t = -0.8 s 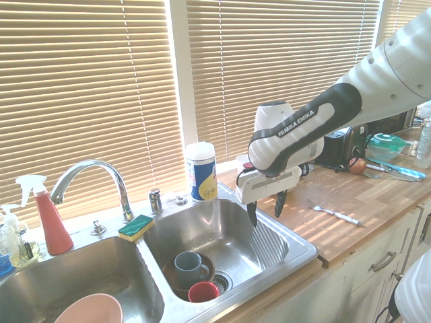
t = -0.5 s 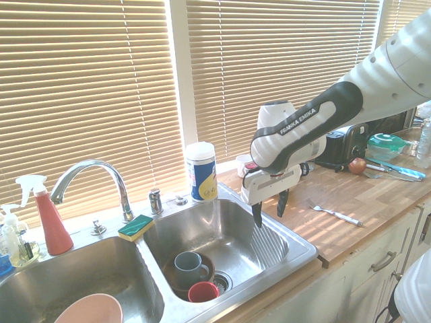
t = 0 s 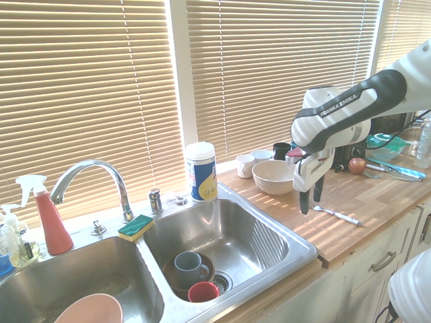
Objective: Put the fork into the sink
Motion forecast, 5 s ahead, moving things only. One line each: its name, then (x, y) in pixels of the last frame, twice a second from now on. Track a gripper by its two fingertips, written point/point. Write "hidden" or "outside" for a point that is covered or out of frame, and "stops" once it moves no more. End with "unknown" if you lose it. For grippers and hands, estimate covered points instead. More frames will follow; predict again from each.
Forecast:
white-handled fork: (336, 215) (336, 215) (336, 215) (336, 215) (334, 216) (333, 216) (333, 214) (333, 202) (285, 210) (233, 219) (222, 242)
robot gripper: (305, 214)/(317, 202) (338, 213)/(350, 202) (337, 222)/(349, 211) (335, 226)/(347, 216) (335, 226)/(344, 218) (336, 225)/(343, 220) (338, 221)/(343, 218) (337, 208)/(342, 205) (289, 216)/(294, 213) (237, 226)/(243, 222) (226, 249)/(231, 246)

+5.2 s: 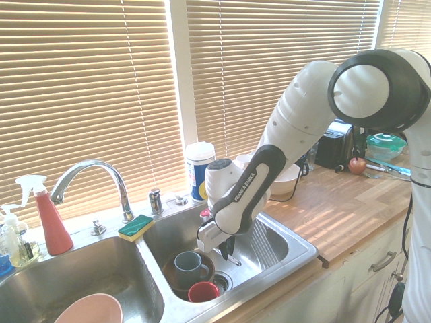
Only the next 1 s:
white-handled fork: (222, 253) (223, 267) (219, 272)
robot gripper: (226, 260)/(230, 256) (227, 273)/(232, 270) (221, 268)/(228, 263)

